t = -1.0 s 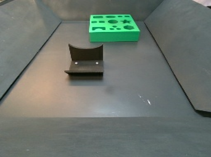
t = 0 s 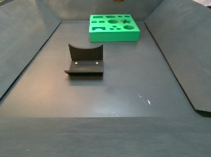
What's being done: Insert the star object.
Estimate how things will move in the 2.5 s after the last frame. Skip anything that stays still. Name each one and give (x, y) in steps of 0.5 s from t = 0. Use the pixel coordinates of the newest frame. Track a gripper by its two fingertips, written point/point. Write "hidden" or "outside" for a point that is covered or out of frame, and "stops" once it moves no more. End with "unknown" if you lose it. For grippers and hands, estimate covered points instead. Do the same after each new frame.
brown star peg: (119, 0) (127, 0) (126, 7) (127, 11) (128, 12) (125, 12)
robot gripper: outside outside (120, 3)/(132, 3) (122, 8)/(134, 7) (123, 9)/(135, 8) (121, 11)/(132, 9)

